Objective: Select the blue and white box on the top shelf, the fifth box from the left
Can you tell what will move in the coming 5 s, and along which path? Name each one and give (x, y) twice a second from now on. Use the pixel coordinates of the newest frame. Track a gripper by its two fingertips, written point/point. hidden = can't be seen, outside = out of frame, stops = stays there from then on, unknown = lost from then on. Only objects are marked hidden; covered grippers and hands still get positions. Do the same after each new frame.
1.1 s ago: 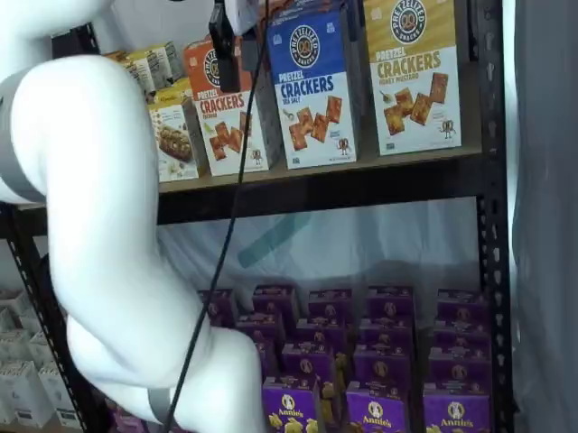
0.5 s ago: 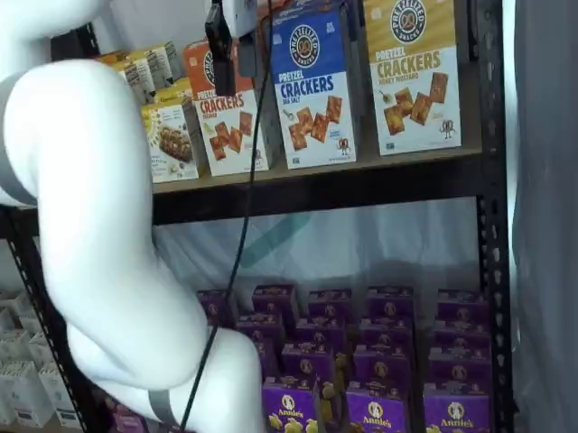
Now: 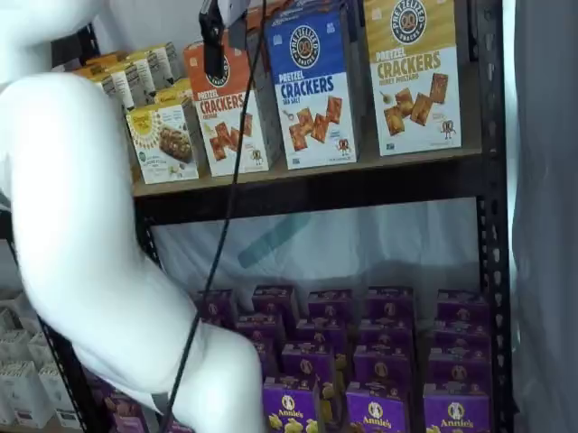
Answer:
robot gripper: (214, 76)/(238, 49) (219, 55)/(241, 17) (237, 45)/(257, 5) (256, 44)/(274, 6) (269, 46)/(285, 11) (280, 49)/(294, 17) (288, 53)/(301, 23) (291, 59)/(303, 30) (292, 62)/(303, 35) (292, 62)/(302, 40) (290, 61)/(299, 44)

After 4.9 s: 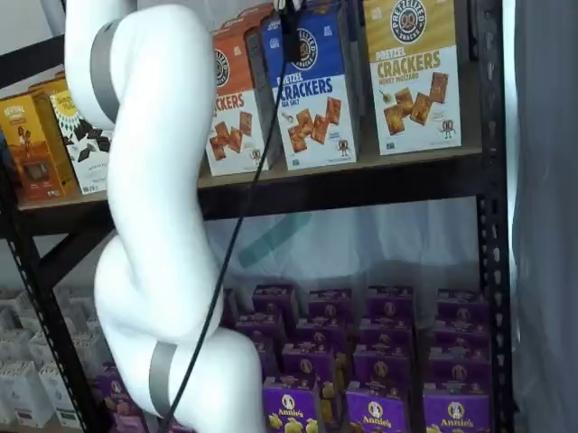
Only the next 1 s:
blue and white cracker box: (312, 91) (303, 89) (290, 93)
robot gripper: (292, 61)/(301, 44) (283, 59)/(293, 41) (268, 65)/(279, 46)

